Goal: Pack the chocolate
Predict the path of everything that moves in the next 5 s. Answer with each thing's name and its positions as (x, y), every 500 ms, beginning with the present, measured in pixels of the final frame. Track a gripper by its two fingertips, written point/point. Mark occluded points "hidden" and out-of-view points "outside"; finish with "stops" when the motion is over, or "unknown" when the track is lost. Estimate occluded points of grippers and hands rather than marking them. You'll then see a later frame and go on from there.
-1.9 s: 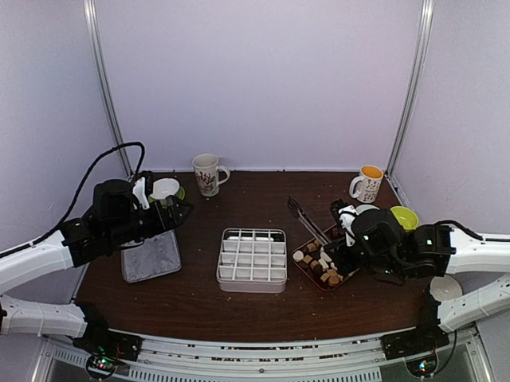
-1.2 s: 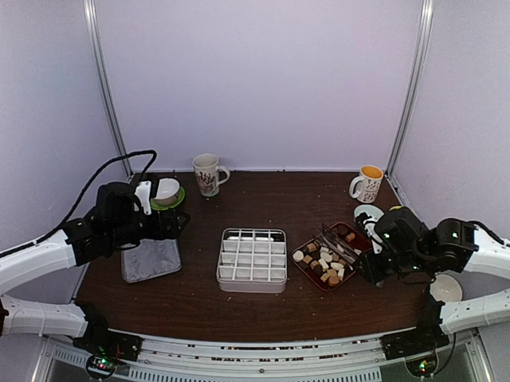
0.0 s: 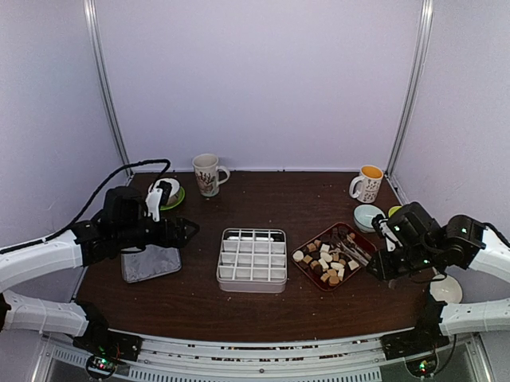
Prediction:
metal tongs: (360, 255) (362, 253) (360, 253) (357, 249) (352, 248) (350, 245) (335, 235) (311, 226) (296, 239) (294, 243) (296, 247)
dark chocolate piece: (335, 236) (335, 236) (335, 236) (335, 236) (335, 236) (332, 232) (310, 217) (278, 205) (262, 220) (261, 226) (262, 233)
robot's left gripper: (175, 224)/(198, 228) (177, 226)/(200, 230) (177, 226)/(200, 231) (176, 227)/(198, 232) (175, 228)/(198, 232) (177, 229)/(200, 233) (178, 227)/(201, 232) (180, 228)/(202, 233) (185, 234)/(206, 238) (189, 243)/(210, 246) (190, 245)/(211, 248)
robot's right gripper: (368, 268)/(377, 265) (368, 262)/(379, 260) (365, 262)/(377, 261) (358, 256)/(368, 254) (355, 253)/(364, 252) (354, 254)/(360, 253) (348, 237)/(352, 236) (324, 238)/(327, 237) (306, 253)/(309, 252) (305, 251)/(308, 250) (303, 256)/(309, 253)

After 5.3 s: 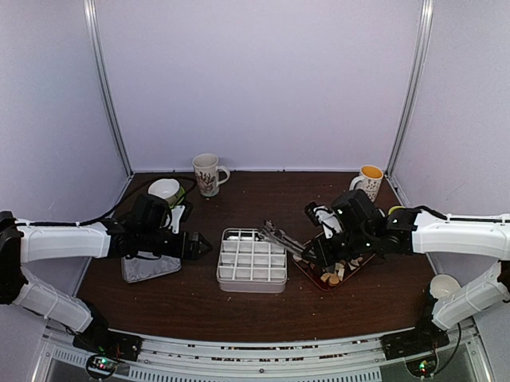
metal tongs: (296, 247) (294, 241) (282, 240) (303, 228) (307, 228) (308, 227) (311, 226) (313, 225) (316, 224) stops
robot's left gripper: (191, 245)/(212, 248) (193, 239)/(214, 242) (195, 234)/(216, 236) (201, 248)/(225, 250) (199, 249)/(223, 252) (201, 252)/(226, 254) (202, 259)/(227, 261) (201, 259)/(225, 261) (203, 262)/(225, 264) (211, 260)/(227, 261) (216, 262)/(221, 262)
robot's right gripper: (303, 255)/(309, 253) (300, 250)/(307, 247) (292, 250)/(298, 247) (312, 241)/(317, 238) (316, 241)/(322, 239) (317, 240)/(323, 238) (320, 238)/(326, 236) (321, 240)/(327, 238) (324, 238)/(329, 236) stops

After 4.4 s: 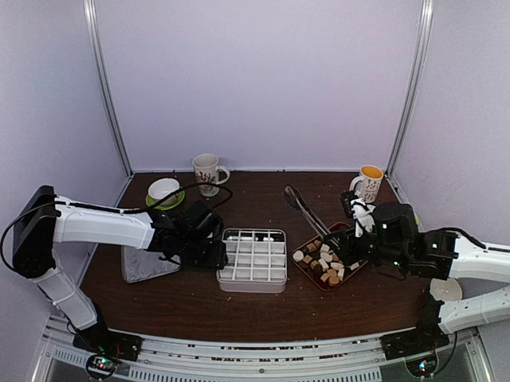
metal tongs: (316, 224) (318, 223) (319, 223) (319, 224) (320, 226) (323, 229) (326, 233) (332, 236) (337, 241) (339, 243) (329, 238)
white compartment tin: (252, 259) (249, 262) (246, 263) (243, 266) (240, 267) (236, 265) (233, 264) (238, 266) (242, 265) stops
dark chocolate piece: (260, 236) (260, 240) (260, 241) (260, 244) (260, 249) (258, 253) (256, 256) (259, 249) (257, 242) stops
robot's left gripper: (210, 260)/(227, 261) (215, 262)/(222, 262) (209, 261)/(210, 261) (209, 261)/(209, 261) (205, 260)/(206, 261) (198, 250)/(198, 250) (195, 244)/(195, 245) (199, 255)/(200, 256) (208, 261)/(209, 261) (205, 255)/(211, 255) (199, 227)/(213, 227)
robot's right gripper: (325, 238)/(330, 236) (327, 237)/(333, 235) (328, 239)/(334, 237) (328, 239)/(334, 237) (330, 242)/(336, 240) (333, 244)/(339, 242) (336, 248)/(342, 245) (343, 249)/(349, 247) (348, 255)/(355, 253) (348, 257)/(354, 255) (341, 253)/(347, 251)

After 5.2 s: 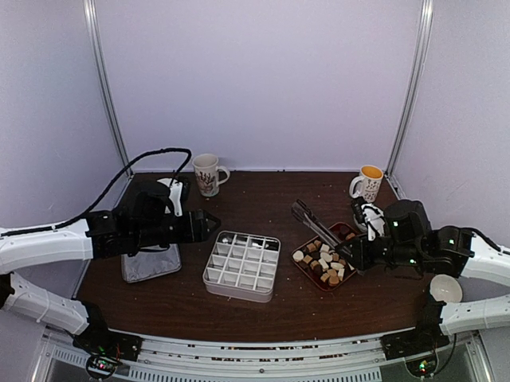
metal tongs: (324, 235) (302, 231) (275, 231) (267, 226) (262, 225) (261, 227) (261, 228) (261, 228) (261, 228) (284, 222) (305, 218)
robot's left gripper: (200, 224)/(219, 222) (222, 223)/(242, 213) (240, 221)/(253, 204) (257, 214)/(262, 202) (259, 211)/(261, 205) (258, 213)/(260, 207) (257, 213)/(259, 207) (257, 213)/(259, 207) (255, 215)/(258, 208) (232, 230)/(244, 212) (184, 204)/(204, 195)
robot's right gripper: (336, 248)/(342, 246) (313, 251)/(319, 249) (291, 251)/(296, 248) (280, 244)/(285, 241) (275, 248)/(282, 243) (273, 248)/(286, 239) (267, 254)/(295, 235) (266, 256)/(289, 241) (273, 249)/(280, 244) (287, 243)/(292, 240) (316, 233)/(320, 231)

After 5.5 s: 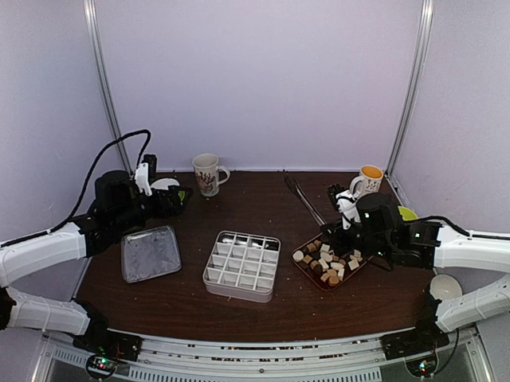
metal tongs: (316, 215) (315, 221) (324, 233) (341, 241) (359, 249) (363, 258) (363, 257) (360, 256) (359, 257) (359, 256) (359, 253)
robot's left gripper: (168, 192)/(191, 190) (169, 194)/(193, 194) (174, 200)/(197, 202) (177, 203)/(199, 205) (176, 213)/(197, 214) (177, 216)/(198, 218) stops
robot's right gripper: (322, 228)/(326, 226) (323, 233)/(328, 230) (337, 250)/(342, 247) (353, 261)/(359, 259) (368, 258)/(373, 257) (370, 266)/(378, 264) (368, 263)/(376, 261) (364, 261)/(374, 260) (363, 267)/(371, 267) (364, 261)/(370, 261) (364, 259)/(369, 258)

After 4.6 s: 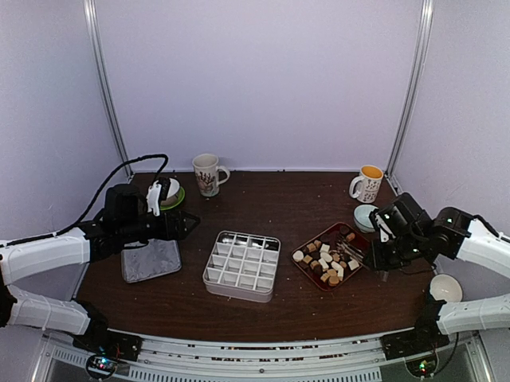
metal tongs: (359, 255) (358, 253) (351, 249) (344, 250) (348, 255) (360, 257) (360, 258) (356, 252) (350, 245) (347, 244) (346, 245)
white chocolate piece: (339, 246) (340, 245) (340, 244) (340, 244) (340, 244) (340, 244) (340, 244) (334, 236) (323, 227) (318, 226) (316, 227)
robot's left gripper: (179, 219)/(199, 221) (179, 219)/(199, 221) (179, 219)/(200, 221) (180, 221)/(201, 222) (184, 225)/(204, 227) (186, 229)/(206, 232) (186, 229)/(206, 232) (189, 231)/(210, 234) (200, 252)/(219, 257) (202, 261)/(214, 264) (209, 262)/(212, 263)
robot's right gripper: (364, 261)/(370, 260) (363, 258)/(369, 257) (357, 253)/(361, 253) (352, 256)/(356, 256) (355, 260)/(360, 260) (368, 263)/(376, 262) (365, 263)/(374, 263) (365, 256)/(370, 256) (360, 250)/(363, 250) stops

